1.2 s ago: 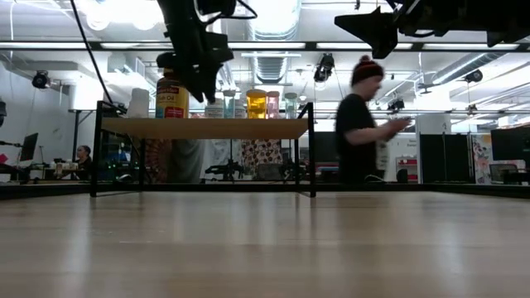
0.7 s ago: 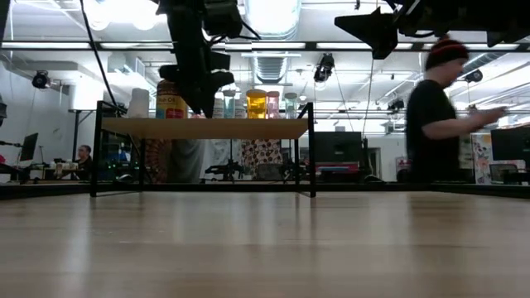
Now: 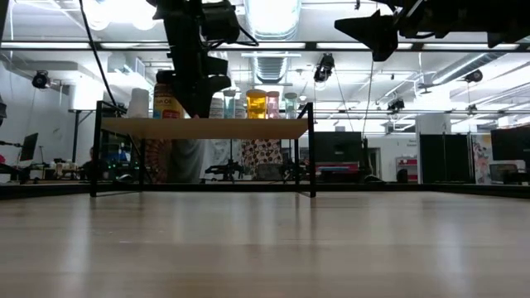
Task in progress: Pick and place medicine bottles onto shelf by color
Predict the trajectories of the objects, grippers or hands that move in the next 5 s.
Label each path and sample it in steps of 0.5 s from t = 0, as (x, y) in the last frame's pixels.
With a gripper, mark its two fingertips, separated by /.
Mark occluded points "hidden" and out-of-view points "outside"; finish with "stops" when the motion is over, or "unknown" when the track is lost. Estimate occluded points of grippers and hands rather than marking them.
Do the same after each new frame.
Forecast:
small pink bottle: hidden (199, 94) hidden hidden hidden (258, 30) (251, 74) hidden hidden hidden hidden
robot's left gripper: (197, 123)/(205, 125) (197, 117)/(201, 118) (240, 7)/(243, 5) outside outside outside outside outside stops
robot's right gripper: (344, 2)/(333, 33) (344, 2)/(333, 33) outside/(306, 1) outside outside outside (251, 71)/(253, 73) (252, 102)/(254, 103) (254, 107)/(257, 109) (254, 110)/(257, 111) (255, 110)/(260, 114)

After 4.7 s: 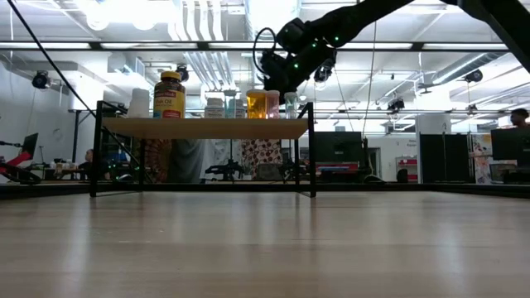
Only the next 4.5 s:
robot's left gripper: outside outside outside (139, 31)/(135, 29) (128, 38)/(128, 38) (130, 48)/(130, 48) (134, 60)/(134, 60) (136, 73)/(136, 73) (137, 85)/(137, 85) (138, 94)/(138, 94)
robot's right gripper: (254, 110)/(258, 112) (259, 88)/(264, 93) outside/(346, 8) (382, 58)/(378, 60) (396, 50)/(393, 53) (405, 62)/(402, 65) (413, 103)/(410, 104) (412, 110)/(409, 111) stops

